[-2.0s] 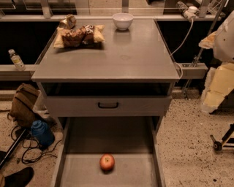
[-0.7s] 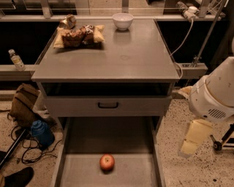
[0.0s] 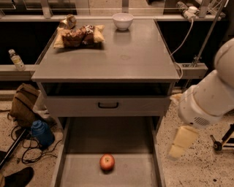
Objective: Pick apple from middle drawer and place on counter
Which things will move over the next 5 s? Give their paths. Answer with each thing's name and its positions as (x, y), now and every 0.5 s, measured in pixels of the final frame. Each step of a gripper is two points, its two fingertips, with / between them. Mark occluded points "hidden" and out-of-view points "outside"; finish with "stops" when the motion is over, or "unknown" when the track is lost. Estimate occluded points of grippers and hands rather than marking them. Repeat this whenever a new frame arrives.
robot gripper with yellow fingers: (171, 158)/(170, 98) (155, 158)/(158, 102) (150, 157)/(154, 104) (132, 173)/(133, 120) (121, 179)/(122, 128) (113, 181)/(114, 133) (102, 182)/(103, 138) (102, 184)/(104, 141) (99, 184)/(101, 143) (97, 184)/(99, 145) (99, 184)/(102, 146)

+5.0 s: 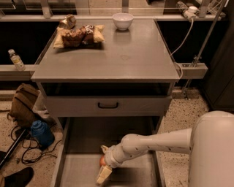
red apple: (107, 162) (107, 162) (107, 162) (107, 163) (106, 165) (106, 164) (105, 162) (104, 155) (104, 153) (103, 144) (103, 138)
robot gripper with yellow fingers: (99, 184)/(102, 146) (99, 184)/(102, 147) (100, 184)/(104, 147) (101, 182)/(104, 149) (98, 177)/(101, 156) (98, 175)/(100, 156) (98, 172)/(99, 154) (96, 166)/(97, 148) (96, 163)/(97, 145) (94, 155)/(96, 136) (93, 150)/(96, 129)

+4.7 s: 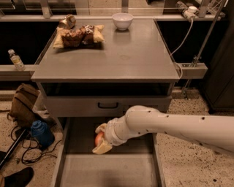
red apple: (103, 140) (103, 138) (102, 128) (100, 116) (98, 103) (101, 98) (102, 76) (102, 55) (102, 45) (100, 49) (99, 51)
robot gripper with yellow fingers: (94, 152)/(96, 131) (93, 149)/(96, 128) (92, 140)/(94, 119) (90, 128)/(91, 106) (88, 117)/(88, 93) (91, 110)/(92, 87) (92, 89)/(93, 66) (93, 68)/(93, 45) (93, 57)/(93, 36) (91, 59)/(90, 41) (90, 60)/(90, 43)

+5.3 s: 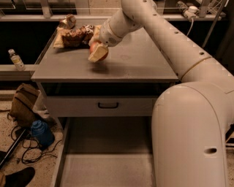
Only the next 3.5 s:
robot gripper with yellow fingers: (90, 60)/(89, 44) (91, 63)/(91, 46) (92, 64)/(92, 46) (92, 64)/(92, 46) (92, 66)/(93, 43) (93, 68)/(94, 40) (94, 70)/(95, 36) (97, 69)/(98, 35)

